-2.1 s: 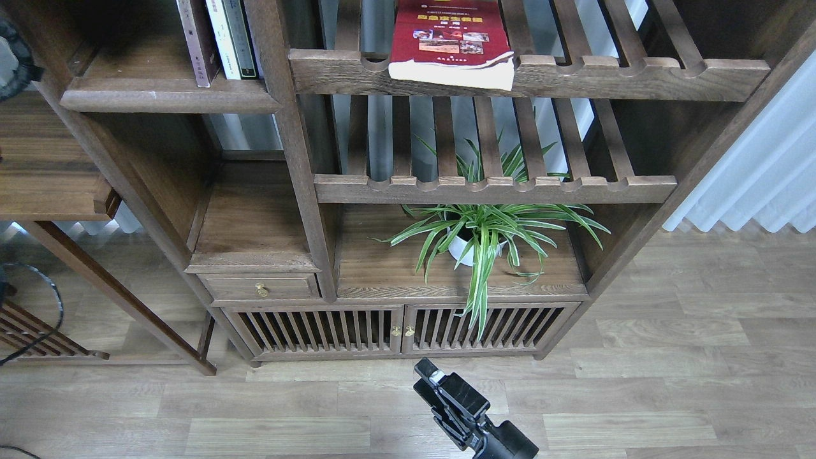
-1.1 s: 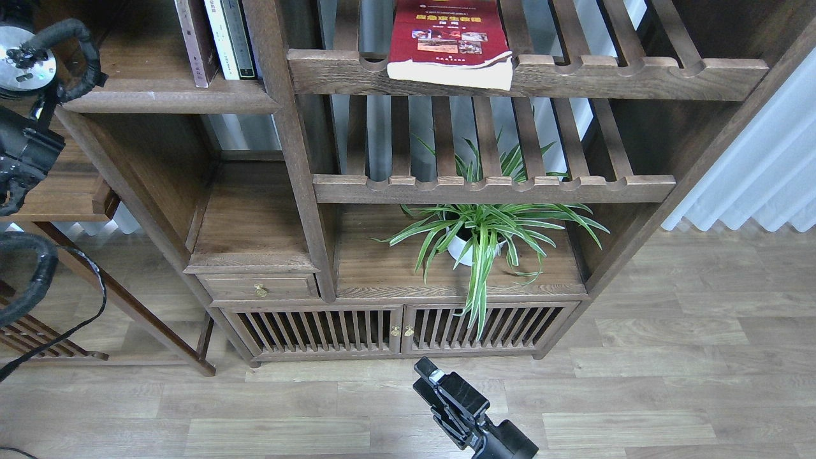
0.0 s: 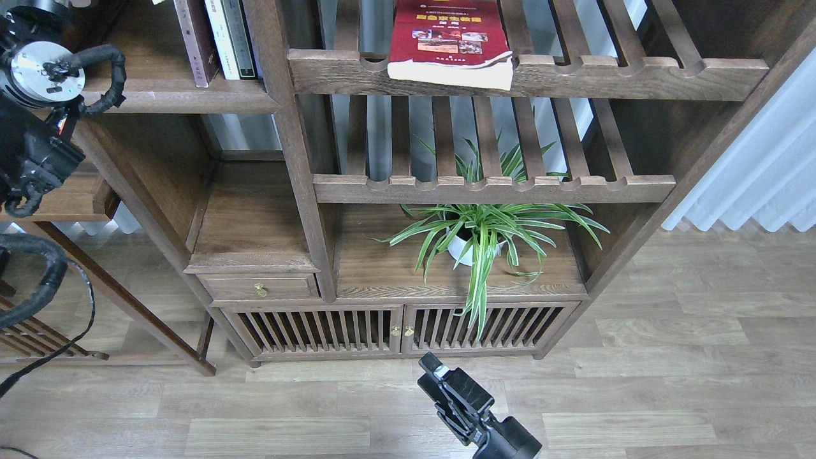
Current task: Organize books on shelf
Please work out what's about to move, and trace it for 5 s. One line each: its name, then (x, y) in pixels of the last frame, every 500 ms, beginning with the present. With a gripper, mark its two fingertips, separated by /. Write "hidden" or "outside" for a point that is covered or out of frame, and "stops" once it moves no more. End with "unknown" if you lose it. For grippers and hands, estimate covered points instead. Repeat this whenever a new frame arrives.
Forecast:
green and white book: hidden (175, 5) (168, 13) (159, 25) (153, 14) stops
robot's left gripper: outside outside outside outside outside outside/(159, 35) (113, 161)/(170, 199) (98, 268)/(150, 301) (95, 270)/(148, 303) (93, 266)/(146, 299) (92, 264)/(146, 297)
robot's right gripper: (438, 349)/(405, 378) (440, 348)/(407, 376) (440, 348)/(407, 376) (440, 348)/(407, 376) (455, 337)/(420, 362) (473, 286)/(435, 307) (465, 235)/(426, 259) (419, 160)/(374, 191) (426, 107)/(379, 137) (464, 35)/(413, 63) (463, 32)/(425, 53)

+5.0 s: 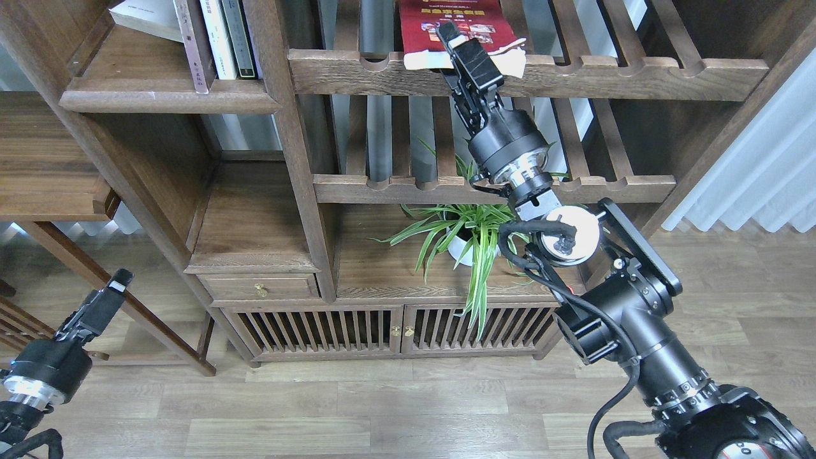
red book: (459, 29) (466, 16) (453, 32) (453, 32) (453, 32) (453, 32) (453, 32) (453, 32) (451, 30) (445, 22) (440, 15)
robot's left gripper: (92, 264)/(146, 297) (85, 261)/(140, 293) (85, 259)/(140, 291) (83, 258)/(138, 291) (85, 260)/(140, 292) (85, 259)/(140, 291) (86, 259)/(141, 291) (87, 259)/(142, 292) (87, 256)/(142, 289) (84, 255)/(140, 287) (71, 251)/(129, 283)
robot's right gripper: (460, 33)/(427, 50) (445, 30)/(443, 31) (456, 7)/(417, 28) (414, 44)/(368, 74) (419, 114)/(366, 152) (434, 84)/(383, 120) (458, 59)/(406, 93) (476, 40)/(422, 71) (472, 36)/(463, 39) (461, 11)/(458, 12) (456, 17)/(453, 18)

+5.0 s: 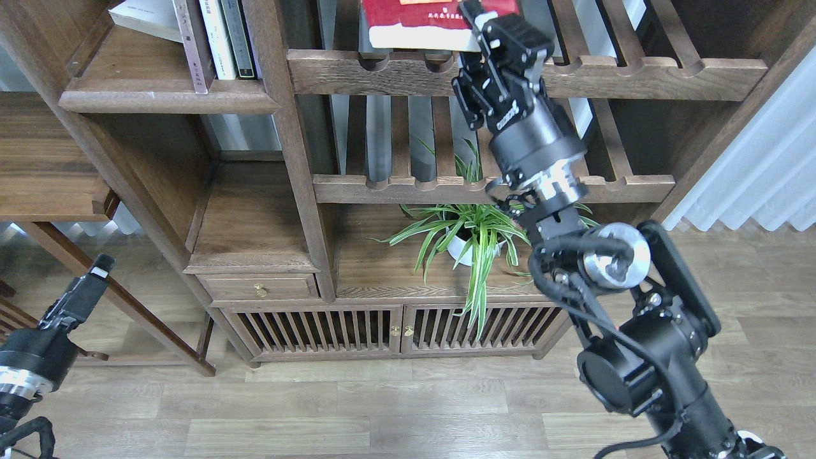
red book: (440, 15) (401, 92) (366, 220) (356, 282) (333, 311) (329, 303) (338, 286) (336, 287) (335, 289) (339, 286) (344, 287)
robot's left gripper: (71, 251)/(129, 283) (60, 249)/(121, 278) (69, 281)/(129, 305) (127, 275)/(186, 291) (208, 241)/(263, 261) (159, 226)/(219, 246) (84, 264)/(146, 283) (66, 279)/(122, 308) (105, 281)/(161, 302) (169, 272)/(206, 311) (156, 229)/(202, 264)
robot's right gripper: (455, 18)/(452, 19) (432, 111)/(428, 112) (399, 236)/(395, 238) (392, 295)/(387, 299) (358, 318)/(353, 322) (361, 305)/(357, 309) (370, 293)/(366, 297) (369, 295)/(365, 298) (367, 296)/(363, 299) (370, 294)/(367, 297) (375, 303)/(372, 307)

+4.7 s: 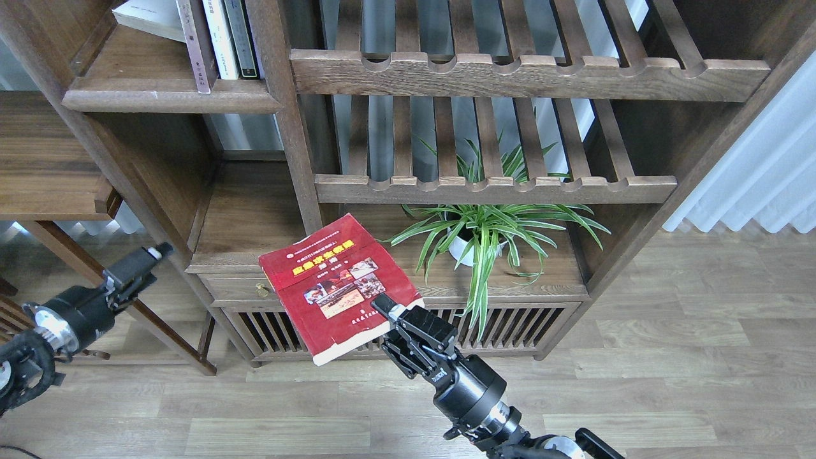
red book: (342, 288) (346, 286) (349, 284) (337, 297) (338, 308) (337, 318) (316, 324) (241, 329) (157, 309) (149, 210) (150, 101)
robot's left gripper: (153, 252)/(191, 293) (176, 211)/(228, 237) (235, 237)/(284, 263) (272, 260)/(316, 289) (309, 280)/(343, 306) (321, 289)/(341, 305) (316, 305)/(317, 305) (234, 293)/(235, 294) (136, 269)/(137, 271) (136, 146)/(137, 147) (169, 27)/(171, 30)
robot's right gripper: (371, 294)/(367, 297) (377, 305)/(374, 308) (378, 293)/(375, 295) (366, 301)/(363, 303) (351, 316)/(349, 319) (348, 323)/(345, 326) (369, 318)/(327, 371) (389, 299)/(348, 352) (446, 236)/(399, 277) (457, 239)/(411, 277) (463, 242)/(417, 276)

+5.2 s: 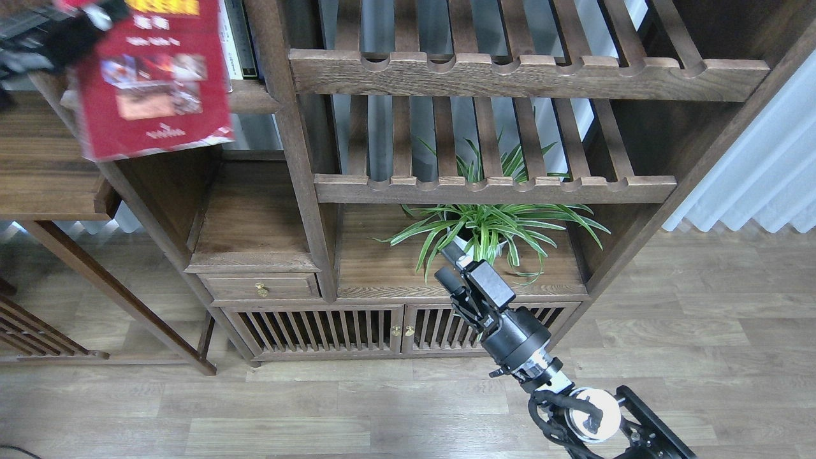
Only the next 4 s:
red book: (150, 66) (71, 42) (93, 15) hidden hidden (210, 6) (207, 20) (215, 31) (191, 34)
green and white book: hidden (161, 18) (161, 18) (161, 18) (161, 18) (173, 16) (183, 13) (185, 13) (158, 14)
thin mauve book: hidden (209, 45) (209, 45) (209, 45) (209, 45) (223, 44) (234, 44) (239, 51) (212, 54)
robot's right gripper: (463, 237)/(417, 272) (463, 236)/(417, 270) (472, 220)/(424, 252) (475, 218)/(427, 248) (476, 218)/(428, 248) (483, 216)/(434, 242) (487, 211)/(438, 235) (498, 208)/(449, 230) (499, 215)/(450, 237)

